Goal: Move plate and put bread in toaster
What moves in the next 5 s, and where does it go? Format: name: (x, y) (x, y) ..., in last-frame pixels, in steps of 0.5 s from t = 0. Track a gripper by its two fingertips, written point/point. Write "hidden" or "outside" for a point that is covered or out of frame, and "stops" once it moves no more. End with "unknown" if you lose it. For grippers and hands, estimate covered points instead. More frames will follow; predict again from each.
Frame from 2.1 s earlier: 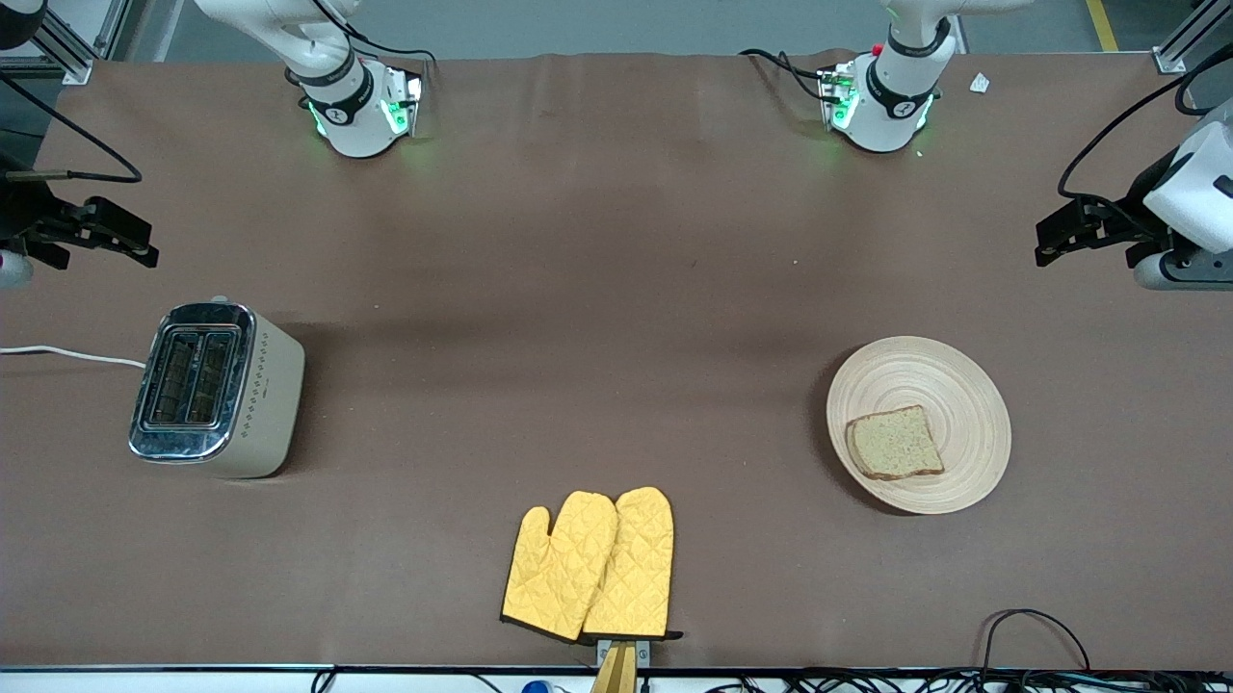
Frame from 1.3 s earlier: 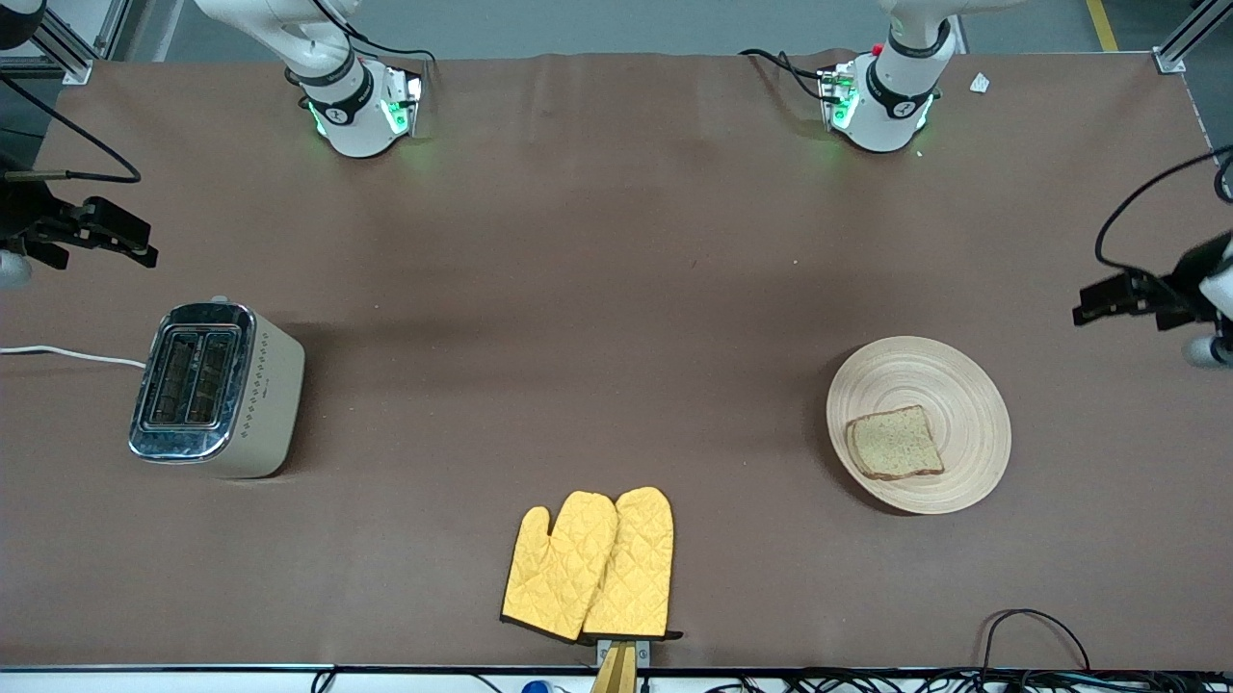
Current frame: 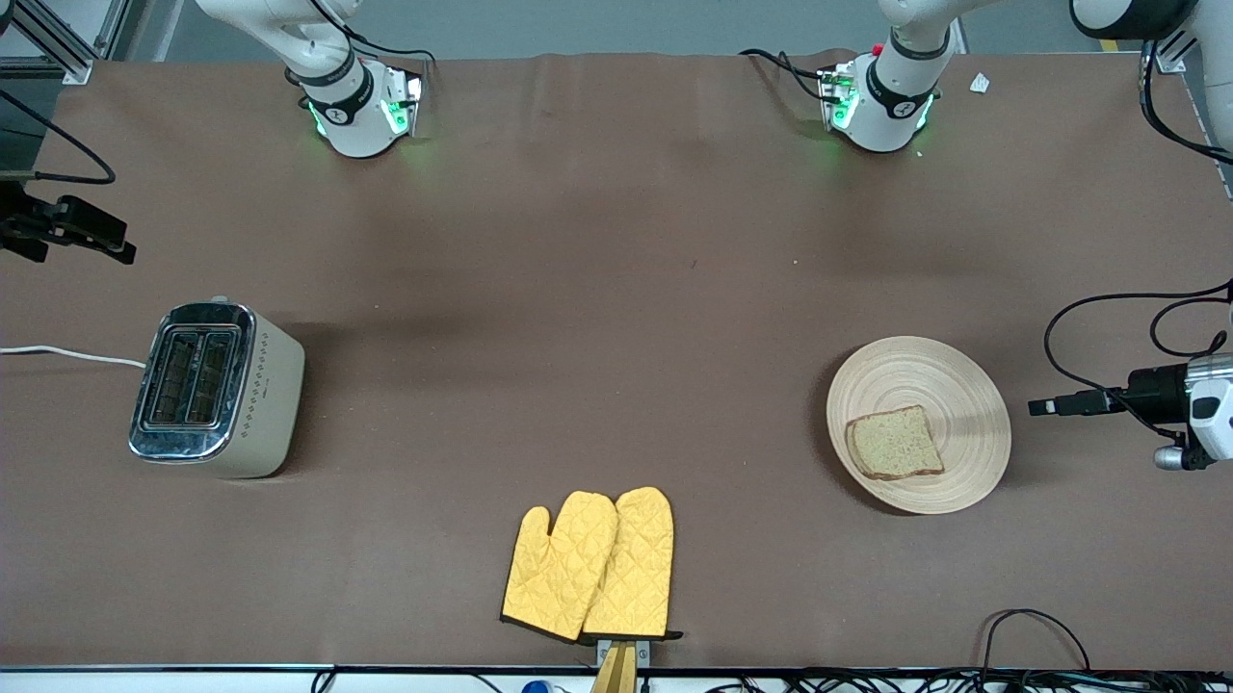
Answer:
round wooden plate: (919, 423) (919, 423) (919, 423) (913, 427) (893, 432) (872, 438) (827, 433) (736, 398) (628, 377) (610, 373) (592, 369)
slice of bread: (894, 443) (894, 443) (894, 443) (889, 447) (868, 452) (841, 456) (793, 451) (699, 412) (595, 391) (578, 386) (561, 381)
robot's left gripper: (1030, 410)/(1053, 407) (999, 422)/(1016, 419) (987, 428)/(1000, 427) (988, 428)/(991, 428) (977, 433)/(980, 434) (959, 451)/(961, 452) (914, 452)/(916, 454) (812, 429)/(814, 432) (704, 406)/(706, 409) (661, 391)/(663, 394) (651, 391)/(655, 395)
robot's right gripper: (48, 255)/(129, 256) (28, 249)/(108, 254) (24, 251)/(105, 256) (17, 251)/(98, 257) (17, 251)/(97, 257) (3, 249)/(84, 257) (28, 251)/(109, 255) (45, 251)/(130, 250) (48, 253)/(132, 252) (88, 257)/(167, 253) (144, 286)/(214, 281)

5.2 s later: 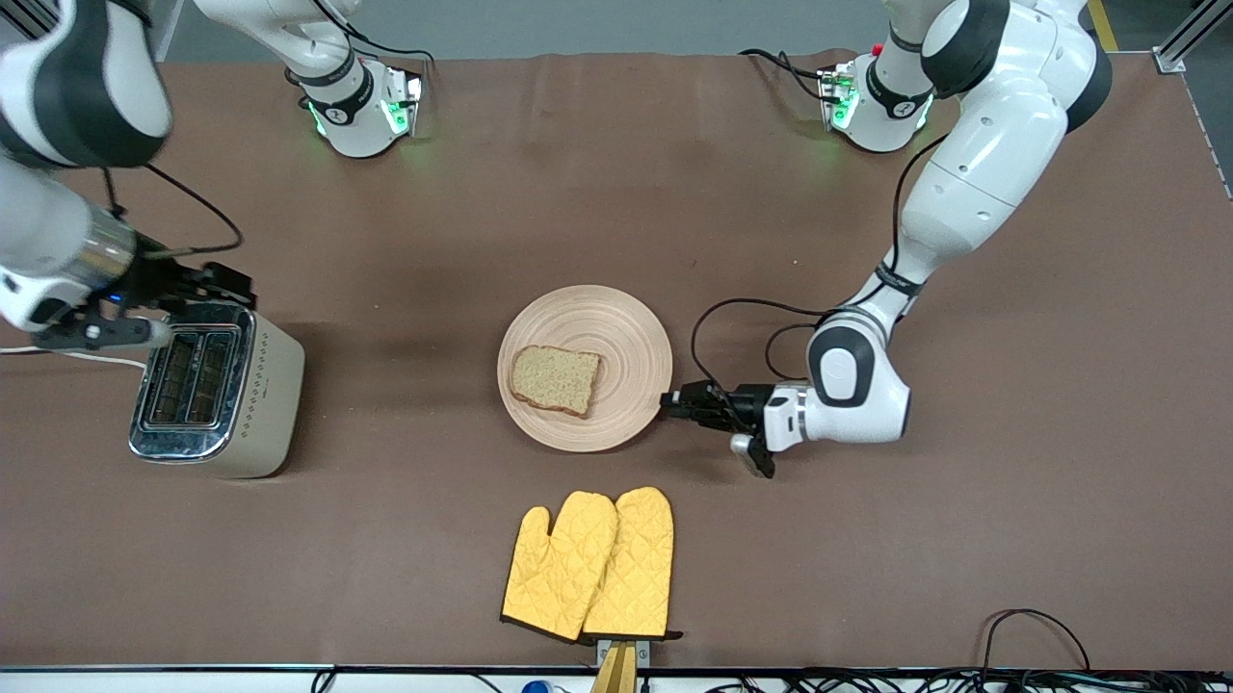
slice of bread: (555, 379) (555, 379) (555, 379) (555, 379) (555, 379) (557, 380) (560, 381) (518, 389) (377, 381) (256, 360) (177, 339)
robot's left gripper: (661, 399)/(670, 409) (779, 449)/(797, 463) (948, 467)/(964, 476) (982, 442)/(1008, 444) (1015, 376)/(1065, 366) (1043, 321)/(1120, 310) (1084, 271)/(1166, 259) stops
robot's right gripper: (191, 310)/(255, 305) (352, 332)/(408, 333) (469, 345)/(510, 348) (500, 351)/(521, 353) (507, 362)/(528, 365) (511, 368)/(530, 370) (521, 372)/(523, 372) (508, 376)/(511, 377) (336, 340)/(339, 340) (203, 318)/(206, 319) (101, 316)/(104, 316)

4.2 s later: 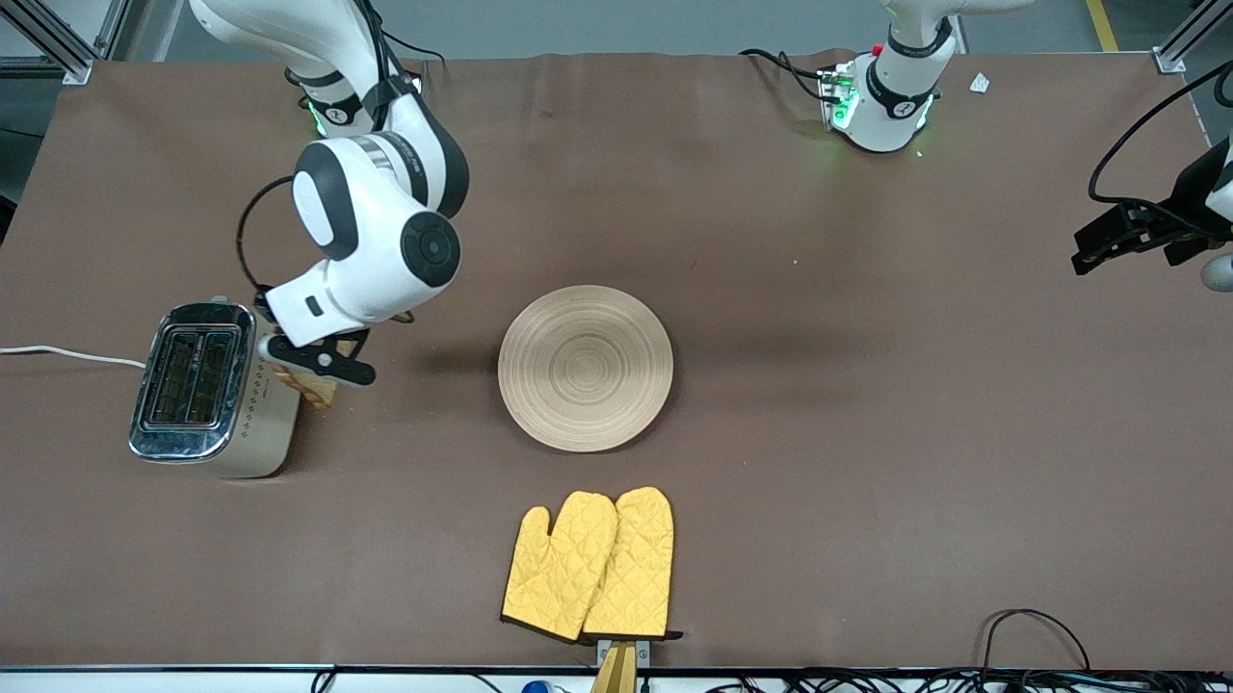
slice of bread: (304, 373) (225, 352) (146, 330) (140, 338) (157, 355) (174, 370) hidden (206, 385) stops
robot's left gripper: (1079, 267)/(1164, 259) (1079, 267)/(1163, 260) (1077, 266)/(1162, 261) (1062, 262)/(1147, 259) (1047, 260)/(1131, 259) (1033, 258)/(1115, 259) (1028, 259)/(1110, 260) (1030, 259)/(1112, 260) (1033, 255)/(1115, 255) stops
robot's right gripper: (276, 327)/(279, 328) (152, 321)/(155, 322) (98, 313)/(102, 314) (122, 329)/(125, 329) (134, 346)/(136, 347) (147, 361)/(150, 361) (174, 366)/(187, 367) (134, 371)/(208, 382) (74, 333)/(166, 353) (32, 293)/(124, 304) (42, 299)/(126, 301)

